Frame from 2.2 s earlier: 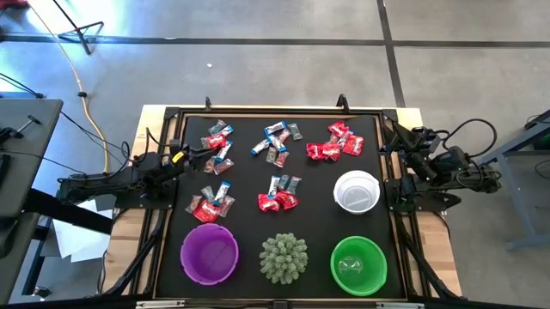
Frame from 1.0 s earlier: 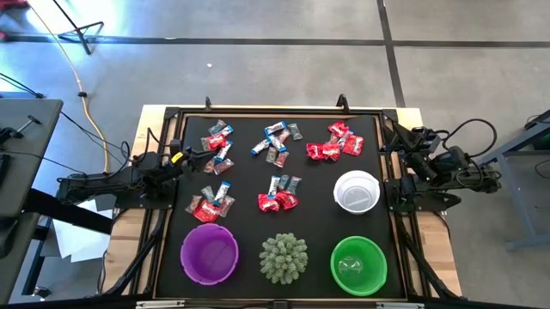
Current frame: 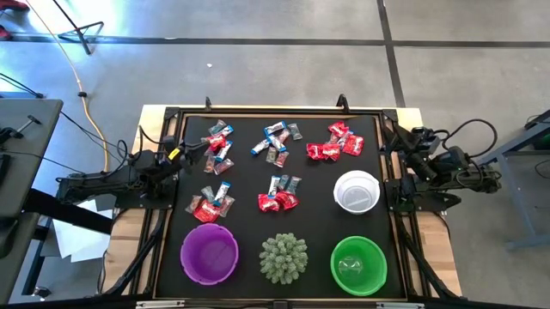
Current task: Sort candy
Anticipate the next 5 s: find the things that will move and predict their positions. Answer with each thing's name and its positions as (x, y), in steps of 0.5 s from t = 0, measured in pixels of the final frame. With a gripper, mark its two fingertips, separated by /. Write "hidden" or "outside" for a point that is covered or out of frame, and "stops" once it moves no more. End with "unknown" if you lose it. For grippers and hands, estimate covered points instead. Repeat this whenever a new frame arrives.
robot's left gripper: (211, 144)/(211, 145) (210, 142)/(210, 142) (210, 142)/(210, 143) (210, 142)/(210, 143) (211, 144)/(211, 145) (211, 145)/(211, 145) (211, 145)/(211, 145) (211, 144)/(211, 145) (201, 134)/(202, 135) (208, 126)/(209, 128) (202, 131)/(203, 132)
robot's right gripper: (393, 125)/(383, 126) (388, 132)/(382, 129) (388, 128)/(382, 125) (374, 135)/(372, 131) (374, 139)/(371, 134) (375, 138)/(371, 134) (373, 136)/(370, 133) (373, 136)/(369, 134) (374, 136)/(370, 134) (371, 127)/(373, 124) (370, 133)/(375, 131)

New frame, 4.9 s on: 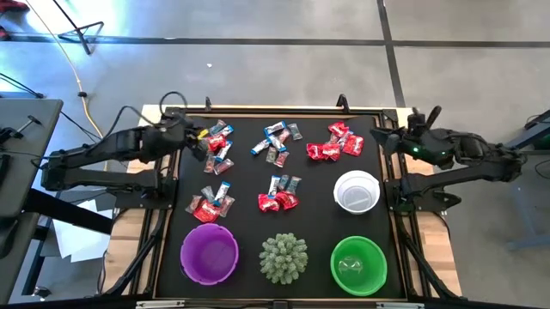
grey-wrapped red candy: (211, 164) (211, 164) (211, 164) (211, 164) (211, 164) (211, 166) (213, 169) (214, 173) hidden hidden (223, 264)
robot's left gripper: (203, 128)/(205, 130) (203, 146)/(204, 147) (206, 157)/(207, 158) (209, 159)/(213, 163) (209, 160)/(215, 165) (209, 164)/(212, 166) (207, 164)/(207, 164) (219, 168)/(220, 168) (213, 207)/(213, 207) (200, 232)/(200, 232) (209, 230)/(211, 235)
robot's right gripper: (369, 131)/(374, 129) (368, 140)/(373, 139) (367, 142)/(373, 140) (367, 142)/(373, 140) (367, 142)/(373, 140) (367, 142)/(373, 140) (367, 142)/(373, 140) (367, 143)/(373, 141) (367, 151)/(373, 148) stops

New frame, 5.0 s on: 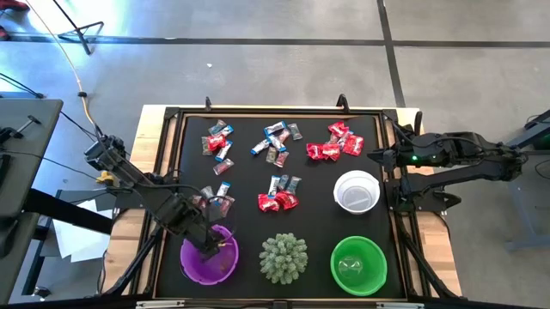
robot's left gripper: (209, 230)/(211, 235) (225, 179)/(228, 183) (218, 163)/(221, 167) (217, 162)/(221, 166) (221, 162)/(226, 167) (218, 167)/(223, 172) (219, 169)/(220, 169) (222, 183)/(222, 184) (206, 240)/(206, 240) (206, 246)/(209, 248) (213, 229)/(217, 233)

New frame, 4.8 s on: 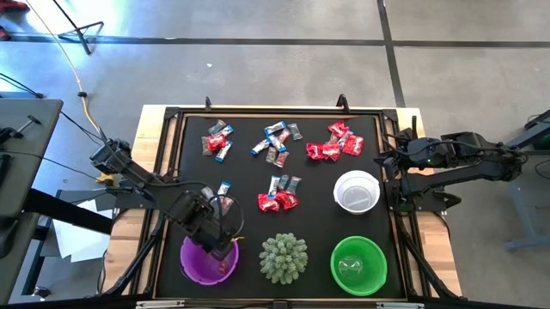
robot's left gripper: (208, 244)/(211, 247) (211, 198)/(215, 201) (216, 161)/(219, 166) (208, 146)/(212, 150) (205, 147)/(209, 151) (202, 144)/(206, 146) (201, 144)/(205, 147) (203, 148)/(208, 149) (206, 152)/(206, 152) (208, 147)/(208, 147) (222, 157)/(222, 157)

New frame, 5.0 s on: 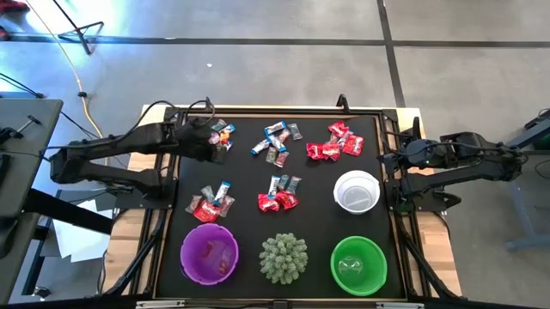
grey-wrapped red candy: (223, 264) (223, 264) (223, 264) (223, 264) (211, 266) (206, 266) stops
purple bowl: (210, 254) (210, 254) (210, 254) (210, 254) (201, 255) stops
robot's left gripper: (222, 157)/(222, 157) (227, 212)/(227, 212) (198, 248)/(198, 248) (194, 260)/(195, 262) (176, 253)/(179, 257) (179, 252)/(182, 255) (201, 246)/(203, 250) (223, 209)/(226, 212) (222, 165)/(226, 168) (220, 140)/(224, 142) (218, 124)/(221, 127)

